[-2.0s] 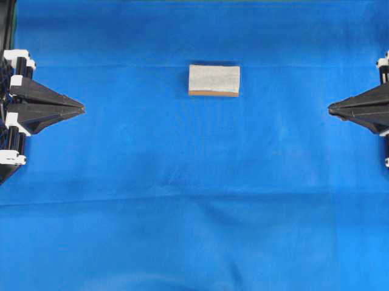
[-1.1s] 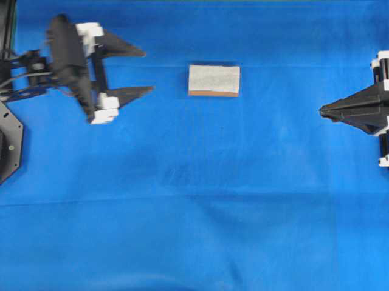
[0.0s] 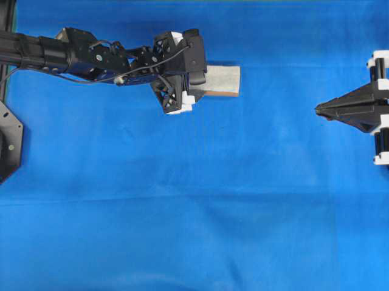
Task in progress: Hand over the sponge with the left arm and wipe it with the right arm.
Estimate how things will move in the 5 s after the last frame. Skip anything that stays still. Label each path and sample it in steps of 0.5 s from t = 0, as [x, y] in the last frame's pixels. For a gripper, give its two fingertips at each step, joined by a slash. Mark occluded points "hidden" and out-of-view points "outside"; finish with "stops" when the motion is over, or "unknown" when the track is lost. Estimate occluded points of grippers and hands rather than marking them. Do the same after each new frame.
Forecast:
grey and orange sponge: [214, 81] [214, 81] [215, 76] [217, 114] [218, 122] [218, 122] [217, 122] [216, 121] [215, 119] [215, 121] [216, 131]
robot's left gripper: [203, 61]/[208, 98] [203, 68]/[207, 91] [205, 69]/[207, 81] [206, 111]/[207, 124] [206, 112]/[207, 125] [206, 112]/[206, 124] [206, 112]/[206, 124] [206, 112]/[206, 124] [204, 101]/[202, 141] [174, 88]/[174, 135] [170, 87]/[171, 134]
robot's right gripper: [323, 117]/[322, 103] [322, 116]/[322, 103] [322, 116]/[321, 102] [319, 109]/[319, 95] [293, 117]/[293, 91] [249, 131]/[252, 85] [221, 137]/[226, 95] [218, 137]/[223, 101] [221, 129]/[224, 108] [222, 129]/[225, 108] [221, 139]/[224, 120]

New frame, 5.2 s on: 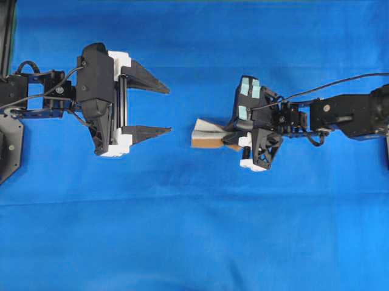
grey and orange sponge: [216, 135] [222, 111] [227, 87] [221, 111] [216, 162] [224, 104] [223, 101] [216, 161] [219, 138] [221, 120] [220, 121]
robot's right gripper: [223, 145]/[225, 127] [224, 135]/[228, 117] [232, 92]/[238, 75] [225, 141]/[227, 123] [226, 180]/[226, 161] [230, 100]/[234, 84] [228, 113]/[231, 96] [226, 187]/[226, 169] [225, 138]/[227, 121] [226, 122]/[229, 105] [224, 135]/[229, 102]

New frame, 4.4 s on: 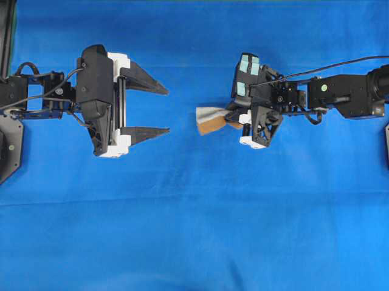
robot's left gripper: [168, 89]/[168, 136] [168, 89]/[169, 136] [168, 89]/[168, 136] [168, 89]/[168, 136] [168, 89]/[168, 136] [128, 82]/[127, 131] [61, 78]/[58, 130] [52, 89]/[49, 137] stops
robot's right gripper: [226, 122]/[229, 105] [224, 131]/[229, 102] [224, 138]/[230, 102] [228, 127]/[234, 84] [232, 128]/[237, 84] [271, 122]/[275, 75] [335, 120]/[337, 72] [340, 134]/[342, 90] stops

